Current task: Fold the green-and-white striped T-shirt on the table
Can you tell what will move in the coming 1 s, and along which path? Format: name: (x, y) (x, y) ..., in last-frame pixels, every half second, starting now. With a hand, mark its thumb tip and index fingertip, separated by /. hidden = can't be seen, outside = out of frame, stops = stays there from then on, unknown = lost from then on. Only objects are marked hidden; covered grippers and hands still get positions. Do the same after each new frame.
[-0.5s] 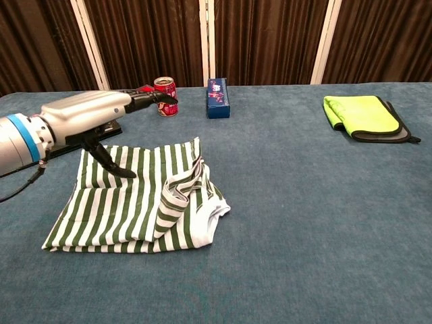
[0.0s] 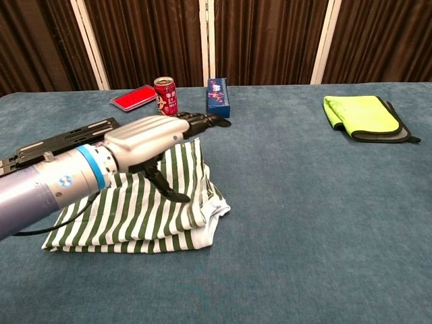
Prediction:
five-fingered robot hand: (189, 200)/(230, 124) (199, 205)/(239, 130) (194, 171)/(230, 86)

